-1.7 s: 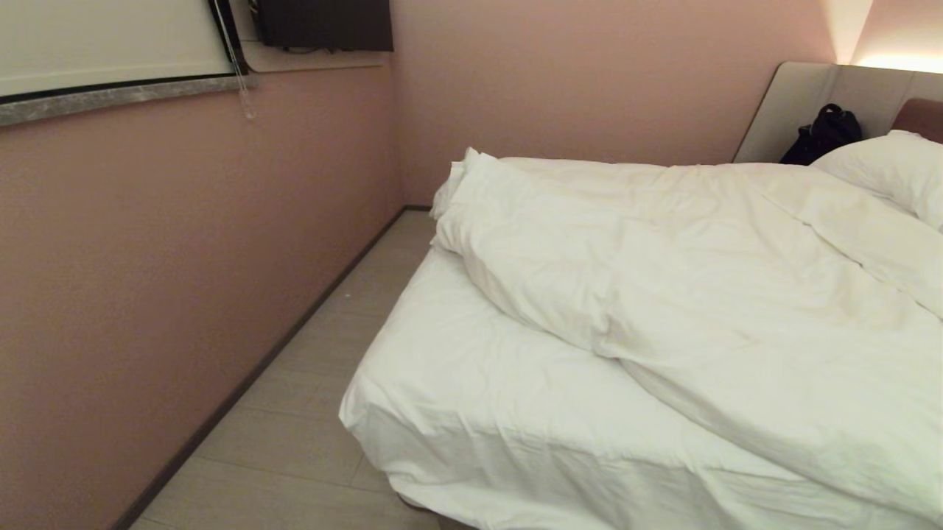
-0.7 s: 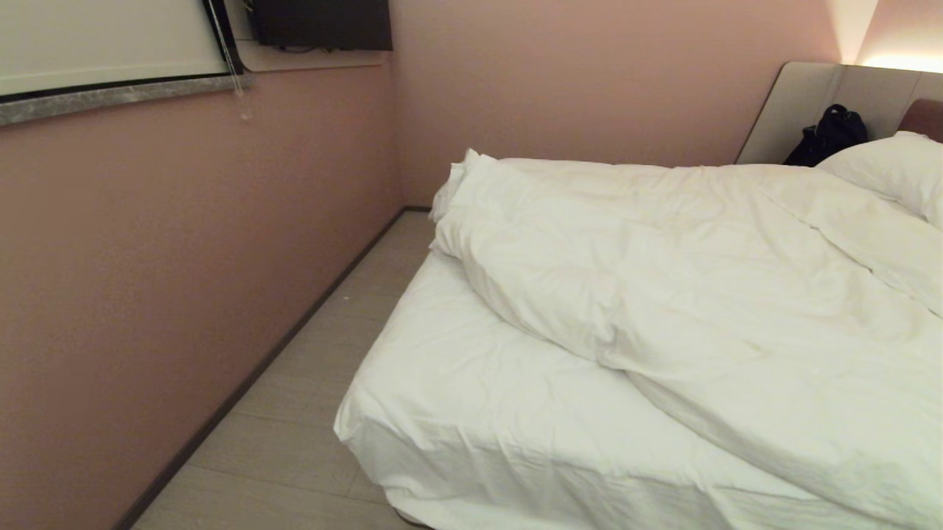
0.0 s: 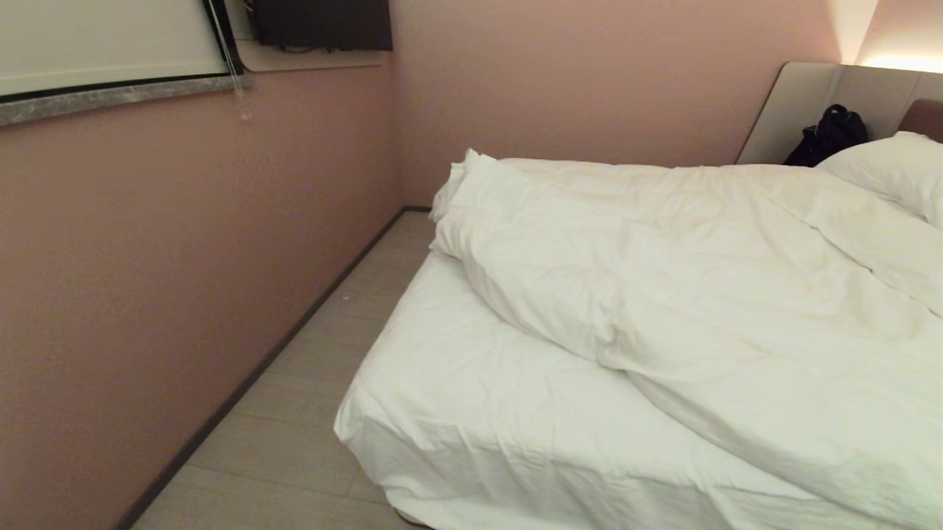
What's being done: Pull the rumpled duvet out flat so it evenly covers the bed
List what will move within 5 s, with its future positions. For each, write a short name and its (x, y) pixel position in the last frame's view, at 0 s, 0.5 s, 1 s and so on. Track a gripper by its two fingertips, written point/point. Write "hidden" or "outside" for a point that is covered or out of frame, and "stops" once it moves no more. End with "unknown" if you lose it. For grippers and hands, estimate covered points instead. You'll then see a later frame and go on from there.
robot's left gripper: outside (71, 517)/(73, 517) (241, 367)/(243, 367) (366, 318)/(367, 318) (422, 311)/(423, 311) (457, 297)/(459, 297) (485, 309)/(486, 309) (505, 309)/(506, 310) (510, 313)/(525, 323) (500, 302)/(529, 321) (494, 291)/(495, 291)

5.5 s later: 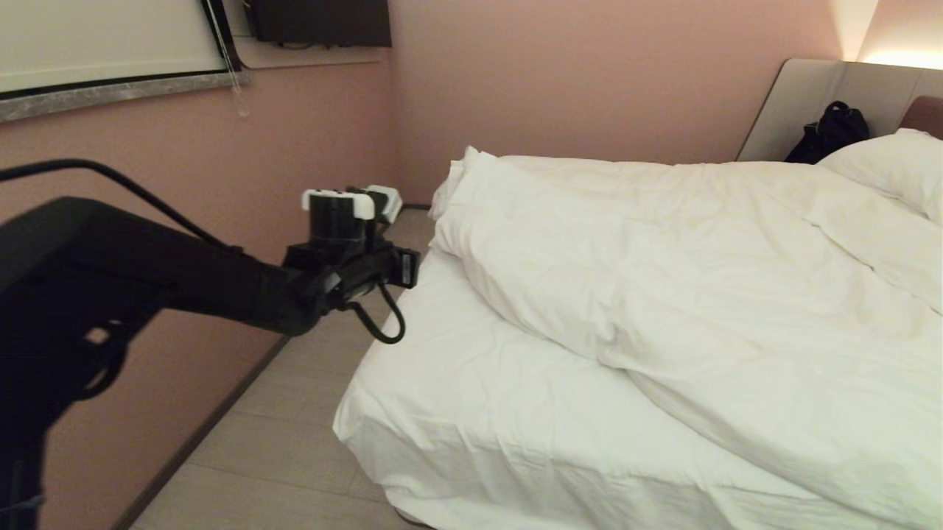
robot's left gripper: (403, 251)/(405, 251) (237, 273)/(239, 274) (104, 369)/(107, 369) (44, 495)/(47, 496) outside outside outside outside stops

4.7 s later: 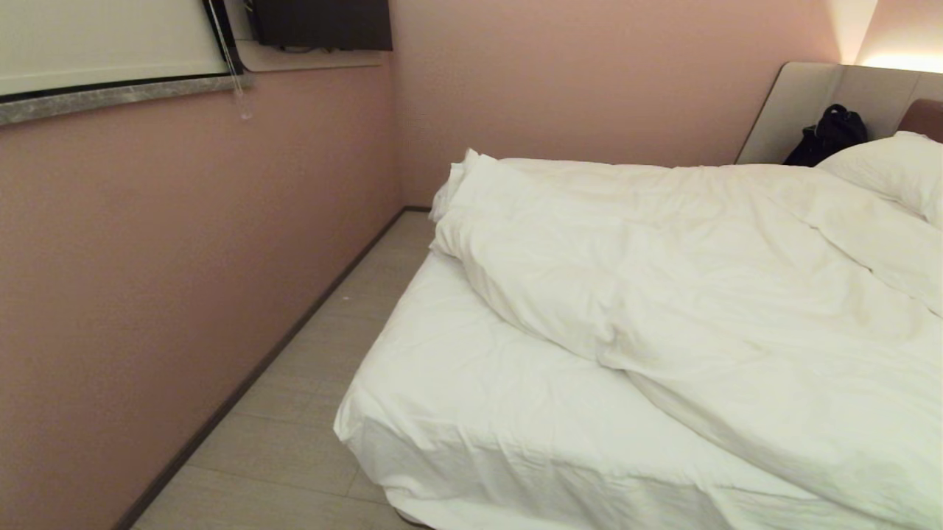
white duvet: (722, 289) (722, 295) (723, 309) stops
robot's left gripper: outside outside outside outside outside outside (146, 452)/(149, 452) (327, 318)/(328, 318) (412, 297)/(413, 297) (434, 298)/(436, 299) (472, 298)/(473, 299)

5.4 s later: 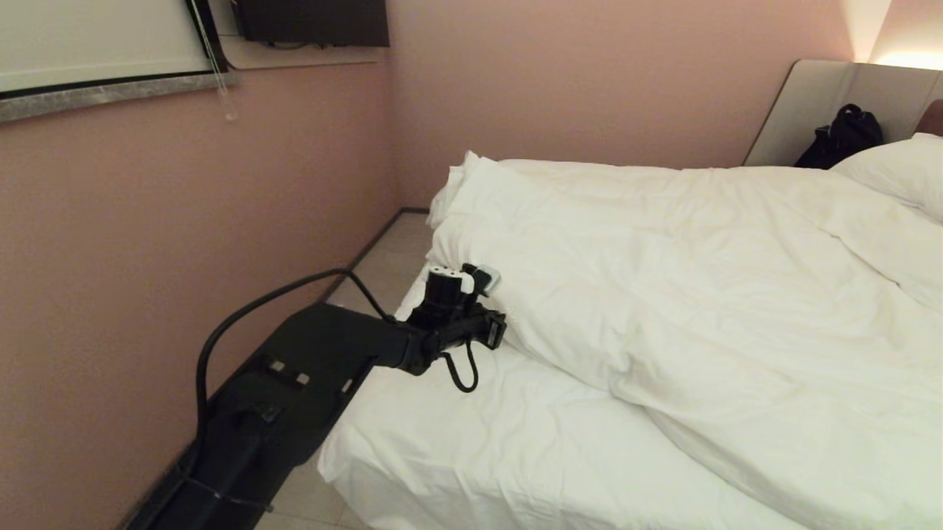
robot's left gripper: (494, 309)/(498, 312) (504, 313)/(529, 333) (506, 321)/(539, 349) (515, 327)/(532, 343) (521, 318)/(522, 319) (461, 249)/(462, 249) (399, 220)/(401, 220) (384, 207)/(385, 207) (385, 216)/(386, 215) (387, 228)/(389, 228) (400, 242)/(402, 242)
robot's right gripper: outside outside outside outside outside outside outside outside outside (865, 407)/(865, 407) (700, 338)/(701, 338)

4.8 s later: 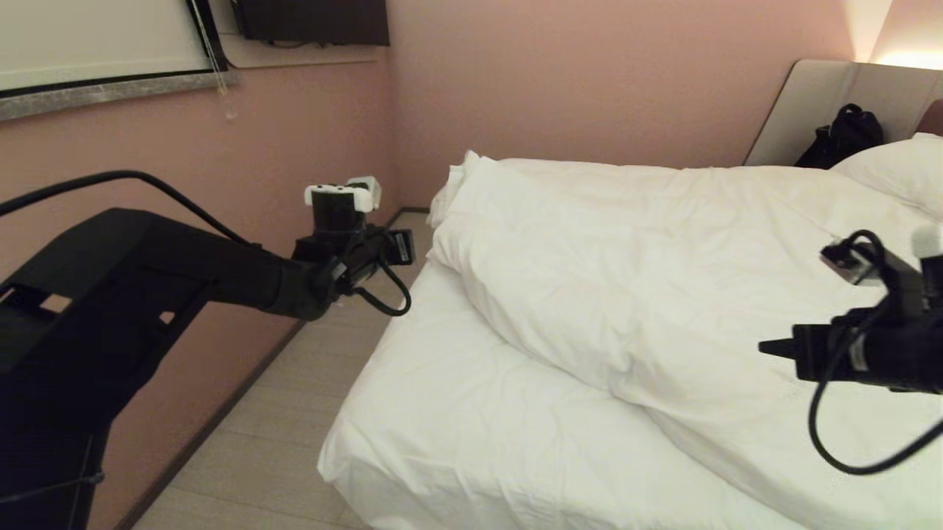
white duvet: (723, 311) (723, 311) (723, 311) (723, 311) (723, 311) (723, 311) (723, 311) (718, 312) (712, 315) (708, 318) (706, 320)
robot's left gripper: (394, 234)/(395, 234) (417, 253)/(418, 253) (424, 260)/(425, 260) (425, 267)/(426, 267) (425, 270)/(426, 270) (426, 271)/(427, 271) (426, 272)/(427, 272) (424, 271)/(426, 271) (429, 269)/(430, 269) (459, 298)/(461, 299) (461, 302)/(462, 302)
robot's right gripper: (753, 348)/(753, 348) (657, 337)/(657, 337) (621, 323)/(642, 324) (617, 331)/(659, 326) (608, 352)/(653, 343) (617, 365)/(640, 360) (627, 361)/(627, 361) (616, 360)/(616, 360) (636, 383)/(636, 383) (661, 378)/(661, 377) (650, 393)/(651, 393)

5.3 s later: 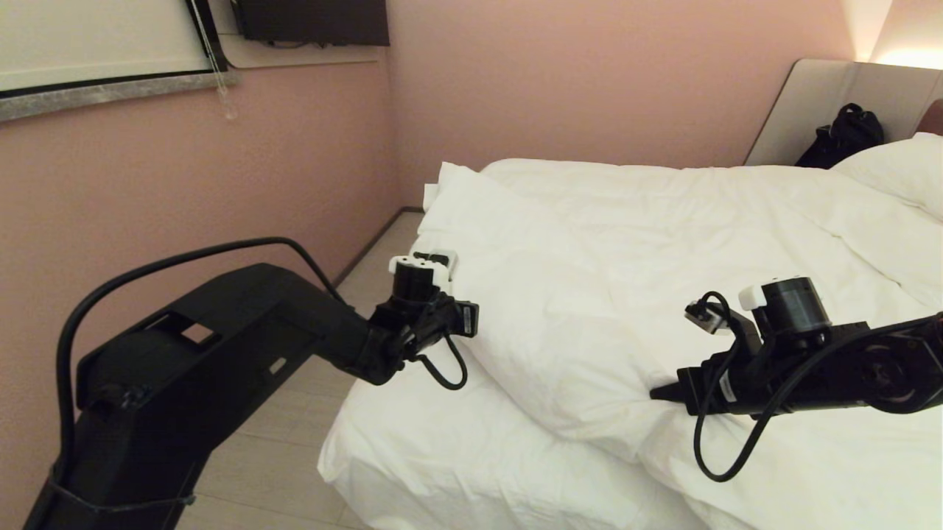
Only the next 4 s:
robot's left gripper: (461, 300)/(462, 301) (461, 301)/(462, 301) (462, 315)/(464, 316) (470, 329)/(472, 329) (475, 329)/(476, 329) (496, 337)/(497, 337) (508, 346)/(509, 346) (498, 342)/(514, 347) (477, 341)/(513, 351)
robot's right gripper: (648, 395)/(648, 395) (637, 393)/(656, 391) (646, 379)/(684, 374) (802, 340)/(802, 340) outside outside outside outside outside

